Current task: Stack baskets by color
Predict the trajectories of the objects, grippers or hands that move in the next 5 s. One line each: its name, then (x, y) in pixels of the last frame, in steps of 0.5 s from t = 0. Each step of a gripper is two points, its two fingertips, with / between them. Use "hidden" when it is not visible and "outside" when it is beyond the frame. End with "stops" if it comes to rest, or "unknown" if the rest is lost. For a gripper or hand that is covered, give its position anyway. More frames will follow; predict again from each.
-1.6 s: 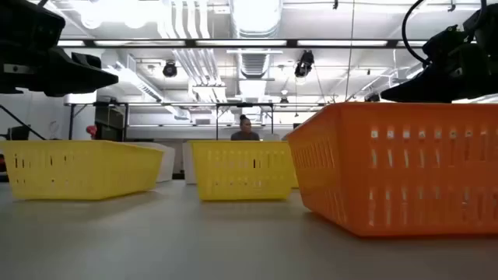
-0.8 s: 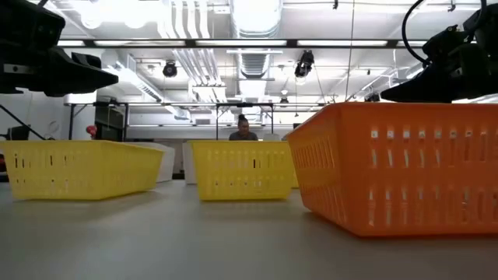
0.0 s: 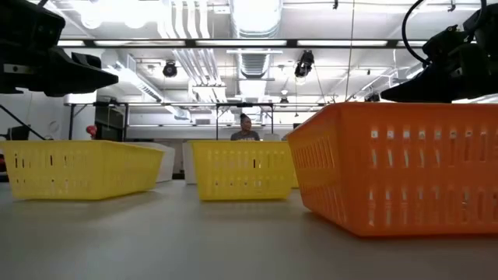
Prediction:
robot's left gripper: (114, 89)/(114, 89) (114, 89)/(114, 89) (114, 89)/(114, 89) (114, 89)/(114, 89) (115, 81)/(115, 81) (119, 36)/(119, 36) outside outside outside outside outside
robot's right gripper: (379, 115)/(379, 115) (379, 115)/(379, 115) (379, 115)/(379, 115) (379, 115)/(379, 115) (379, 115)/(379, 115) (371, 77)/(371, 77) (362, 55)/(362, 55) (352, 40)/(352, 40) (326, 31)/(326, 31) (330, 17)/(330, 17) outside

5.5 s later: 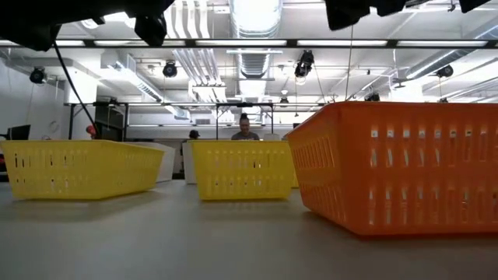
yellow slotted basket: (243, 170) (243, 170) (243, 170) (243, 169) (244, 168) (221, 128) (160, 74) (108, 81) (92, 124) (91, 137) (90, 149)
robot's right gripper: outside (303, 25)/(298, 33) (256, 67)/(253, 78) (228, 143)/(232, 144) (229, 162)/(230, 162) (199, 108)/(199, 108) (144, 32)/(144, 32) (93, 70)/(93, 70) (75, 97)/(82, 96) (90, 82)/(109, 82) (187, 112)/(192, 105)

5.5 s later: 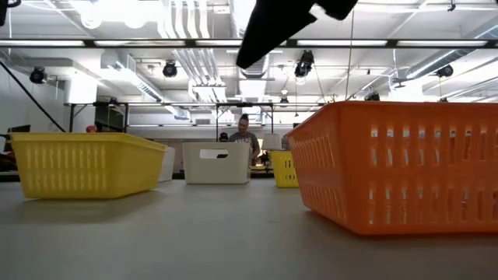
white bin with handle cutouts: (217, 163) (217, 163) (217, 163) (217, 163) (217, 163) (217, 163) (217, 163) (217, 163) (217, 163) (217, 163) (217, 145)
robot's left gripper: outside outside outside outside (245, 32)/(245, 32) (247, 95)/(247, 95) (249, 104)/(249, 104) (259, 96)/(259, 96) (237, 121)/(237, 124) (232, 149)/(232, 153) (234, 148)/(234, 148)
robot's right gripper: (239, 73)/(240, 70) (286, 25)/(283, 28) outside outside outside outside outside outside outside outside outside

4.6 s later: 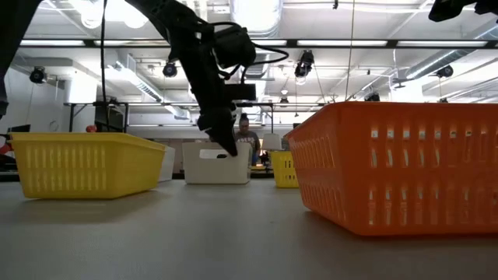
white bin with handle cutouts: (217, 163) (217, 141) (209, 122) (170, 114) (138, 112) (135, 127) (135, 133) (134, 140) (133, 150) stops
robot's left gripper: (232, 149)/(232, 153) (234, 146)/(234, 146) (219, 96)/(219, 96) (158, 79)/(158, 79) (146, 97)/(146, 97) (143, 111)/(143, 111) (144, 121)/(144, 121) (144, 121)/(143, 121) (150, 112)/(148, 112) (151, 119)/(150, 119) (152, 116)/(153, 116)

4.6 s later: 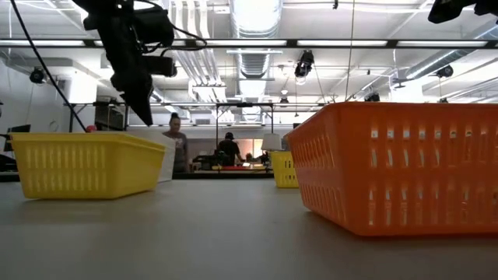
orange slotted basket: (406, 167) (406, 167) (406, 167) (406, 167) (406, 167) (406, 167) (406, 167) (406, 167) (406, 167) (405, 166) (418, 128)
robot's left gripper: (149, 123)/(148, 123) (161, 107)/(161, 107) (210, 49)/(210, 49) (250, 16)/(250, 15) (253, 17)/(253, 16) (252, 22)/(252, 21) (251, 23)/(252, 22) outside outside outside outside
robot's right gripper: outside outside outside outside (391, 8)/(389, 10) (389, 32)/(387, 34) (418, 31)/(415, 34) (429, 54)/(418, 62) (392, 114)/(369, 120) (378, 169)/(362, 169) (368, 156)/(368, 156)

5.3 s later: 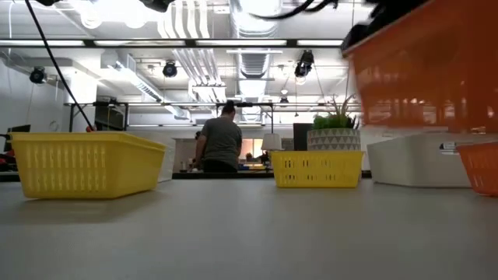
orange slotted basket: (440, 72) (481, 40) (489, 97) (485, 110) (484, 120) (483, 129) (483, 142) (483, 156) (482, 161) stops
robot's left gripper: outside outside outside outside outside outside outside outside outside outside (239, 13)/(239, 11)
robot's right gripper: (425, 84)/(425, 84) outside outside outside outside outside outside (494, 107)/(494, 107) (388, 73)/(387, 73) (325, 9)/(325, 9) (336, 6)/(336, 6)

